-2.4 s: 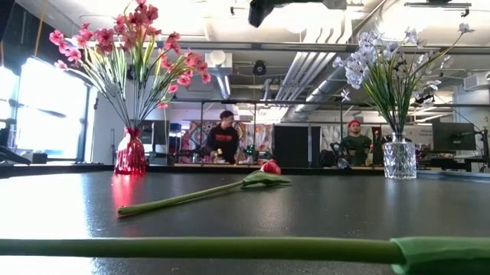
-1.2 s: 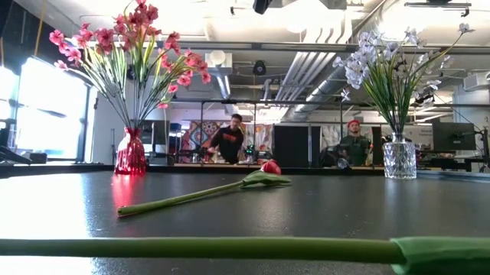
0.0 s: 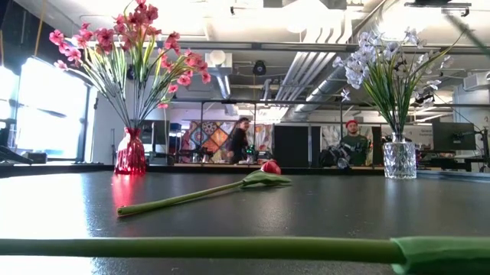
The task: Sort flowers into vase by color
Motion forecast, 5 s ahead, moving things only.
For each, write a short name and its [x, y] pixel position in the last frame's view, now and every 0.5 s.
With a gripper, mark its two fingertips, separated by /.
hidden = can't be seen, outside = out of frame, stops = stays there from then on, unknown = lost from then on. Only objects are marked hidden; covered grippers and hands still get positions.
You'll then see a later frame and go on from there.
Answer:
red tulip with bright green stem: [465, 32] [337, 52] [352, 182] [361, 183] stops
purple glass vase: hidden hidden hidden hidden hidden [476, 141] [464, 136] [446, 131] [438, 142] [435, 147] [435, 147]
right gripper: outside [329, 64]/[341, 67] [406, 60]/[458, 73] outside outside [484, 115]/[488, 134] [452, 105]/[460, 110] [417, 96]/[428, 73] [451, 120]/[461, 43] [450, 88]/[462, 23] [426, 18]/[440, 9]

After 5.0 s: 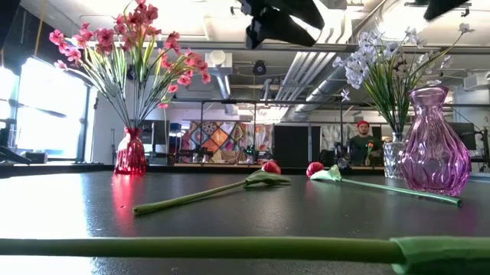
red tulip with bright green stem: [360, 183] [360, 183] [360, 183] [354, 139] [345, 66] [348, 11] [406, 27] [424, 36] [417, 41] [413, 43] [411, 43]
purple glass vase: [435, 147] [435, 147] [435, 147] [437, 147] [442, 147] stops
left gripper: [322, 27]/[314, 44] [288, 27]/[280, 41] [253, 26]/[246, 39] [239, 28]/[232, 40] [240, 31]/[233, 42] [243, 33]/[236, 43] [253, 27]/[246, 39] [257, 25]/[249, 38] [257, 26]/[248, 39] [268, 46]/[257, 57] [282, 70]/[268, 80]
right gripper: [426, 18]/[440, 9] [384, 82]/[387, 78] [342, 146]/[334, 146] outside outside outside outside outside outside outside outside

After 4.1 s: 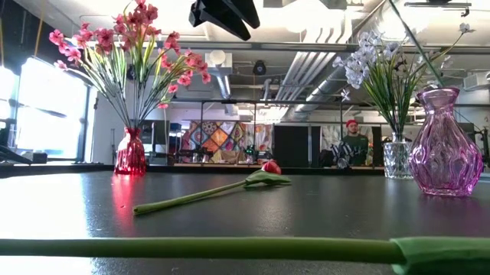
red tulip with olive-green stem: [230, 186] [230, 186] [230, 186] [230, 186] [228, 187] [227, 187] [237, 174] [250, 150] [272, 97] [297, 34] [334, 18]
red tulip with bright green stem: [415, 42] [413, 43] [410, 44] [408, 44] [415, 49] [413, 54] [420, 60] [430, 67] [439, 76] [434, 76] [430, 74]
left gripper: [257, 27]/[248, 39] [271, 51]/[259, 62] [285, 75]/[270, 85] [293, 115]/[277, 124] [287, 173]/[273, 171] [281, 182]/[275, 180] [288, 154]/[284, 154] [297, 115]/[293, 115] [299, 70]/[295, 70] outside outside

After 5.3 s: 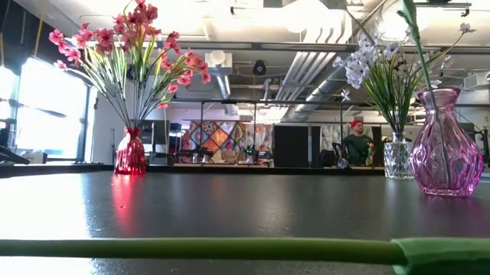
red tulip with olive-green stem: [360, 27] hidden hidden hidden hidden [432, 37] [432, 65] [426, 78] [415, 69] stops
tulip with thick stem and broad leaf: [299, 251] [299, 251] [299, 251] [299, 251] [299, 251] [299, 251] [299, 251] [299, 251] [299, 251] [299, 251] [313, 246]
left gripper: outside outside outside outside outside outside outside outside outside [220, 77]/[246, 85] [149, 222]/[223, 219]

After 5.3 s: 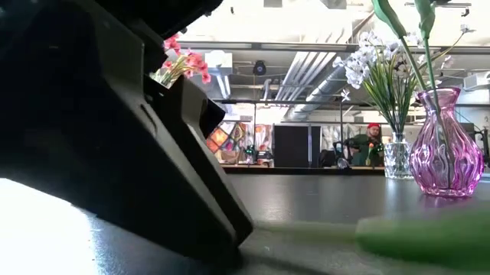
tulip with thick stem and broad leaf: [356, 234] [325, 257] [214, 260] [205, 257] [198, 256] [196, 255] [216, 259] [237, 263] [345, 217] [387, 104] hidden
left gripper: [230, 257]/[248, 233] [269, 192]/[288, 183] [247, 241]/[280, 228] [205, 190]/[261, 185] [258, 215]/[284, 199] [305, 86]/[294, 94] [290, 177]/[289, 175] [276, 269]/[285, 255] [266, 223]/[273, 215] [295, 102]/[299, 99] outside

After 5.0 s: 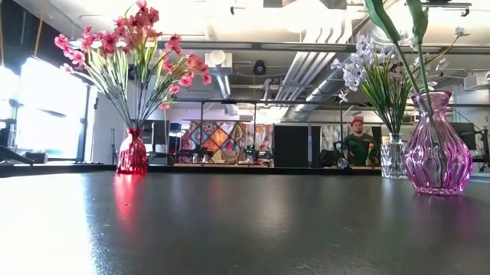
red tulip with olive-green stem: [409, 71] [409, 71] [409, 71] [409, 71] [409, 71] [423, 70] [437, 69] [426, 73] [411, 73] [406, 73] [405, 73]
red tulip with bright green stem: [423, 76] [423, 76] [423, 76] [423, 76] [423, 76] [432, 76] [441, 76] stops
tulip with thick stem and broad leaf: hidden hidden hidden hidden hidden hidden hidden [447, 71] [418, 66] [421, 70] [414, 73]
left gripper: outside outside outside outside outside outside outside [357, 33]/[342, 59] [354, 38]/[340, 63] [361, 44]/[346, 68] [397, 73]/[378, 92]

